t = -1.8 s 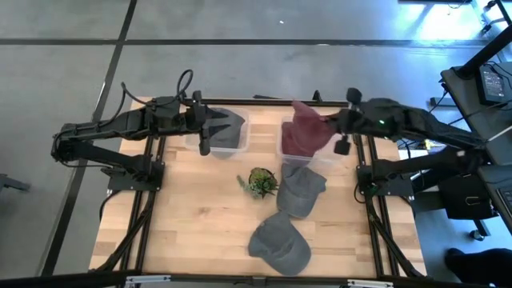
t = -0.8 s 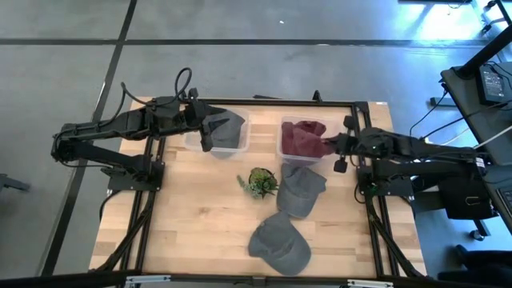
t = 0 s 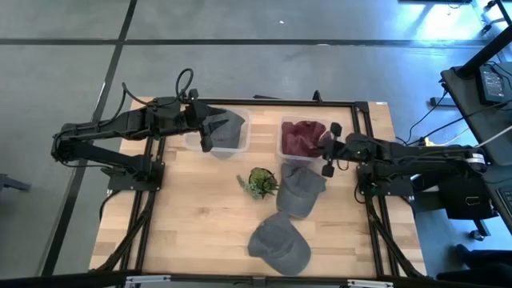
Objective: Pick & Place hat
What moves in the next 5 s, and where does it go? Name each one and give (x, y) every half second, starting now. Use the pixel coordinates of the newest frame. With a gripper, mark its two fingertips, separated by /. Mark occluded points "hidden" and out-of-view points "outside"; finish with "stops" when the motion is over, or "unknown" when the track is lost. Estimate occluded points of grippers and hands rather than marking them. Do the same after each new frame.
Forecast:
maroon cap: (307, 138) (305, 138) (305, 138) (304, 134) (305, 132) (305, 131) (307, 130) stops
clear plastic bin: (310, 142) (308, 141) (308, 141) (307, 137) (306, 134) (308, 133) stops
robot's right gripper: (308, 147)/(309, 147) (304, 146)/(304, 145) (307, 132)/(308, 131) (308, 125)/(309, 124) (310, 121)/(313, 119) (311, 118)/(319, 112) (317, 112)/(327, 106) (311, 105)/(320, 98) (301, 151)/(305, 139) (311, 180)/(318, 172) (311, 186)/(320, 180)

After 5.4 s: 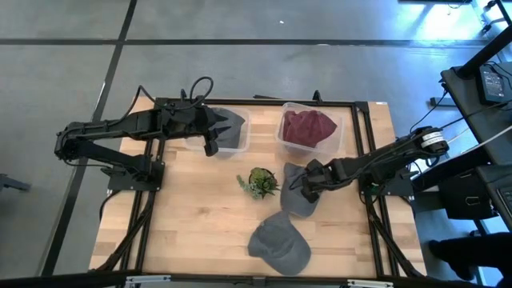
gray cap: (302, 189) (308, 170) (292, 142) (273, 138) (259, 143) (254, 143) (252, 144) (243, 139) (231, 132) (224, 130) (226, 131)
robot's left gripper: (228, 120)/(230, 127) (229, 120)/(231, 127) (233, 111)/(237, 122) (240, 118)/(241, 130) (242, 130)/(241, 142) (244, 133)/(243, 138) (243, 135)/(243, 135) (233, 121)/(233, 121) (230, 113)/(230, 113) (230, 125)/(230, 125) (239, 130)/(239, 130)
robot's right gripper: (315, 182)/(316, 182) (313, 167)/(313, 167) (305, 128)/(305, 128) (276, 132)/(276, 132) (267, 135)/(267, 135) (262, 134)/(262, 134) (266, 135)/(266, 133) (305, 117)/(309, 108) stops

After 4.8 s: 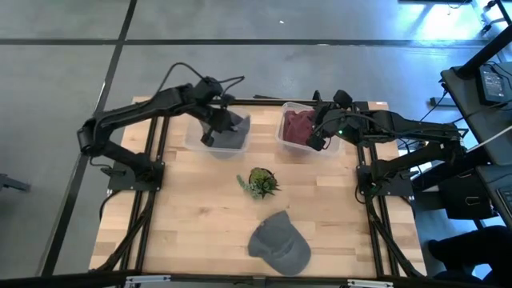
robot's left gripper: (236, 130)/(236, 130) (239, 125)/(239, 125) (225, 122)/(225, 122) (219, 122)/(219, 122) (212, 123)/(212, 123) (218, 121)/(218, 121) (222, 120)/(222, 121) (223, 117)/(221, 122) (222, 118)/(222, 122) (233, 114)/(232, 119) (241, 140)/(241, 145)
robot's right gripper: (308, 116)/(313, 108) (309, 117)/(314, 109) (310, 117)/(315, 110) (310, 117)/(315, 110) (309, 120)/(313, 112) (309, 120)/(314, 112) (311, 121)/(315, 113) (311, 121)/(315, 113) (306, 135)/(309, 127) (298, 168)/(299, 160) (299, 196)/(301, 189)

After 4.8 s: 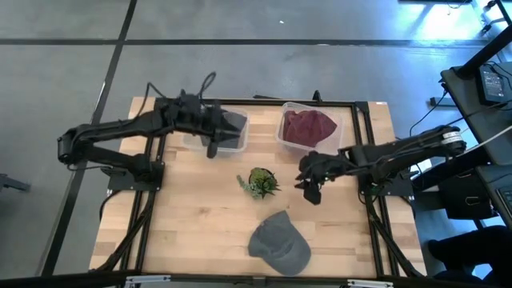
gray cap: (280, 243) (280, 243) (280, 243) (281, 242) (280, 232) (282, 194) (279, 162) (272, 155) (264, 144) (261, 143) (256, 141)
robot's left gripper: (240, 131)/(239, 136) (243, 149)/(243, 154) (243, 154)/(242, 159) (243, 153)/(242, 158) (242, 153)/(242, 159) (245, 147)/(244, 155) (243, 136)/(245, 149) (246, 131)/(248, 144) (246, 132)/(247, 144) (247, 131)/(248, 140) (247, 136)/(247, 136)
robot's right gripper: (295, 187)/(295, 180) (292, 206)/(293, 198) (284, 226)/(284, 215) (282, 228)/(284, 217) (281, 218)/(281, 217) (286, 193)/(286, 192) (284, 157)/(284, 157) (277, 146)/(277, 145) (271, 137)/(271, 136) stops

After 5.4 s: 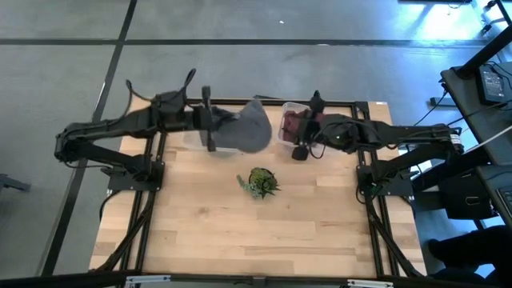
gray cap: (242, 128) (230, 131) (227, 126) stops
robot's left gripper: (239, 117)/(239, 117) (228, 115)/(228, 115) (229, 109)/(229, 109) (225, 116)/(225, 116) (232, 112)/(232, 112) (232, 125)/(232, 125) (243, 132)/(243, 132) (235, 126)/(235, 126) (233, 133)/(233, 133) (234, 136)/(234, 136) (231, 127)/(231, 127)
robot's right gripper: (282, 128)/(286, 116) (288, 128)/(294, 115) (288, 131)/(293, 118) (287, 131)/(293, 118) (288, 130)/(293, 117) (289, 125)/(295, 112) stops

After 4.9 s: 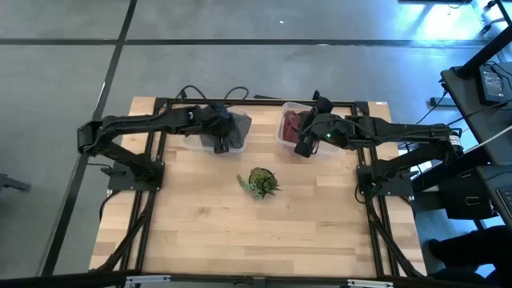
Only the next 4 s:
robot's left gripper: (232, 130)/(232, 130) (226, 116)/(226, 116) (222, 113)/(223, 114) (222, 111)/(223, 115) (223, 110)/(225, 116) (212, 108)/(214, 114) (200, 122)/(202, 128) (196, 126)/(198, 132) (195, 130)/(196, 136)
robot's right gripper: (292, 127)/(298, 114) (292, 126)/(298, 115) (293, 127)/(299, 115) (293, 127)/(299, 115) (294, 128)/(300, 116) (306, 153)/(308, 141) (321, 166)/(320, 154) stops

